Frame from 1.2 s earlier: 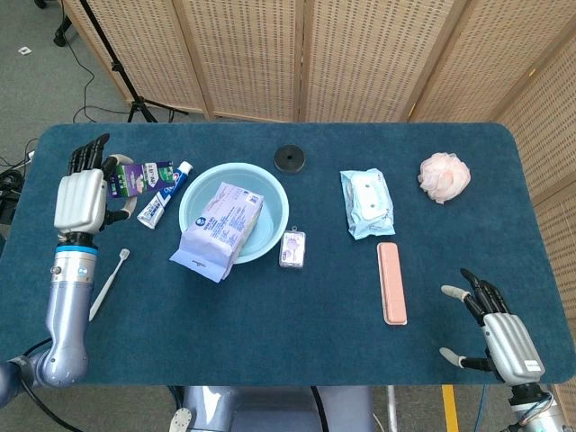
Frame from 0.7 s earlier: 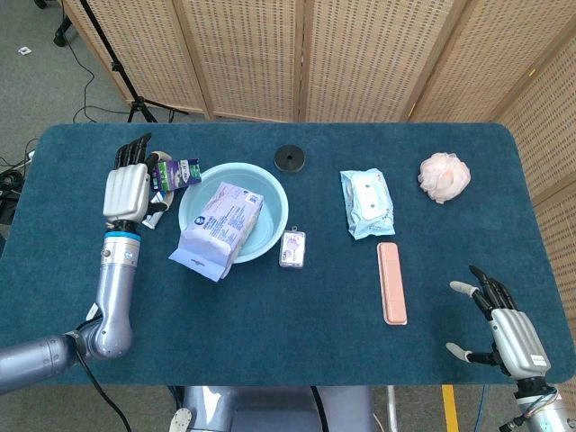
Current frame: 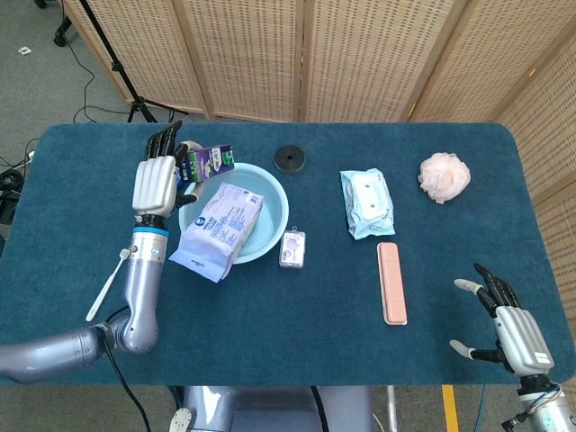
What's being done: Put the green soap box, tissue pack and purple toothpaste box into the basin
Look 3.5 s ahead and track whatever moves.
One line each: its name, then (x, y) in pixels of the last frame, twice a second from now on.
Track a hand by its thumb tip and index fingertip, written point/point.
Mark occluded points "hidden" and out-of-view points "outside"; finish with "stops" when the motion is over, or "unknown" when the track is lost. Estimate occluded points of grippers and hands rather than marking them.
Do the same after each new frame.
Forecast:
purple toothpaste box: (205, 165) (203, 187) (199, 193) (198, 198) stops
left robot hand: (202, 184)/(201, 148) (202, 211)/(203, 175) (201, 217)/(200, 166) (191, 204)/(186, 150) (153, 226)/(151, 171) (112, 271)/(116, 217) (98, 307)/(103, 256) (95, 315)/(97, 266)
right robot hand: (451, 342)/(455, 282) (451, 342)/(456, 281) (449, 344)/(454, 283) (448, 344)/(452, 284) (446, 346)/(448, 285) (444, 348)/(443, 288) (441, 350)/(437, 291) (439, 350)/(435, 292)

